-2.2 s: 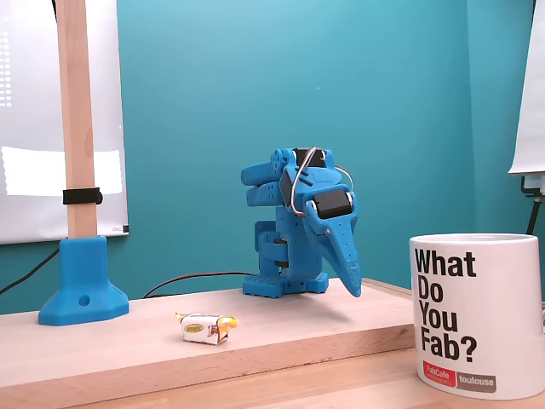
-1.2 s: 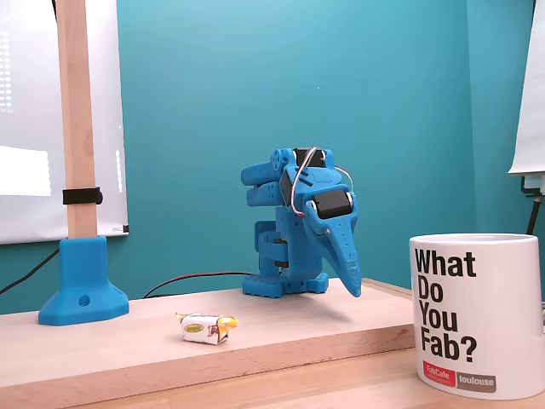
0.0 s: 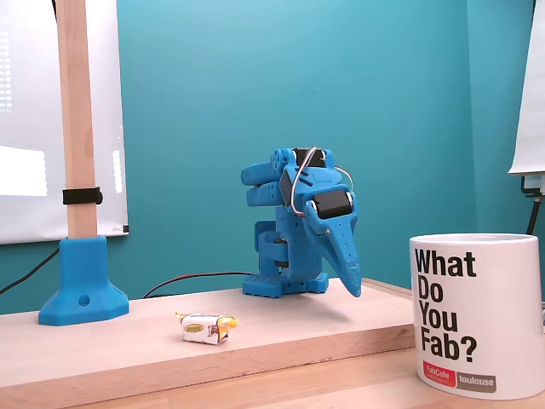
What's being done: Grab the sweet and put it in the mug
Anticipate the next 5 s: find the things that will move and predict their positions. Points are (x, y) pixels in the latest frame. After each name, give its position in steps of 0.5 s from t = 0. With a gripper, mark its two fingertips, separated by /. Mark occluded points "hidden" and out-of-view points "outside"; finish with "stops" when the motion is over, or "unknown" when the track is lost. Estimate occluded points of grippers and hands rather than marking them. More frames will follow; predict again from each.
gripper: (357, 292)/(357, 291) (357, 292)/(357, 291) (357, 292)/(357, 291) (357, 292)/(357, 291) (359, 283)/(359, 282) (360, 276)/(360, 275) (359, 282)/(359, 281) (359, 282)/(359, 281) (359, 282)/(359, 281) (365, 240)/(365, 238) (379, 195)/(380, 193)

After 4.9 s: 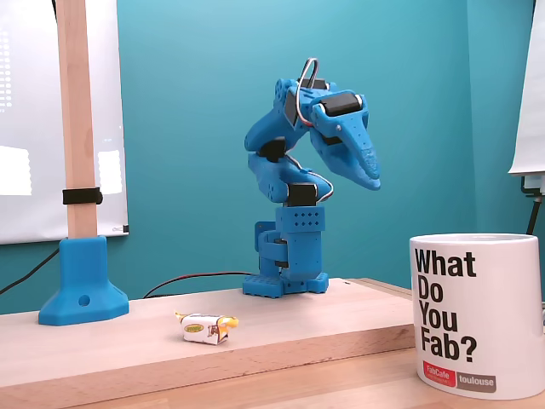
white and yellow wrapped sweet: (206, 328) (206, 328) (206, 328) (206, 328) (206, 328) (206, 328) (206, 328) (206, 328) (210, 324) (214, 312) (208, 295)
gripper: (376, 187)/(376, 185) (333, 178)/(332, 176) (273, 215)/(272, 215) (246, 230)/(240, 229) (224, 238)/(200, 234) (239, 280)/(216, 282) (234, 295)/(201, 298) (239, 320)/(210, 331) (241, 326)/(216, 339) (241, 323)/(239, 324) (241, 323)/(239, 324)

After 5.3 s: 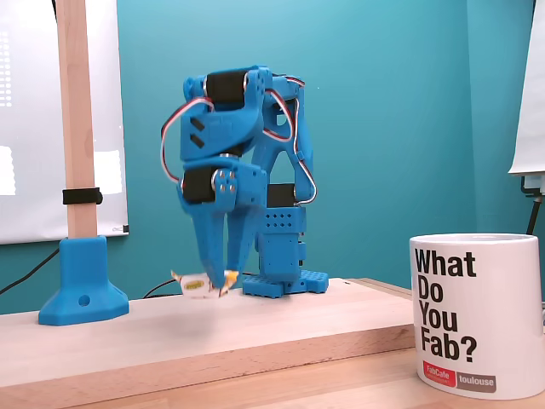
white and yellow wrapped sweet: (204, 285) (293, 246) (381, 208) (400, 189) (418, 170) (433, 175) (445, 212) hidden hidden hidden hidden
gripper: (230, 294)/(228, 294) (283, 219)/(282, 217) (408, 210)/(409, 209) (408, 126)/(408, 123) (442, 163)/(444, 160) (458, 181)/(460, 179) (459, 206)/(461, 204) (460, 208)/(480, 192) (461, 200)/(462, 199) (359, 271)/(360, 270) (347, 278)/(348, 277)

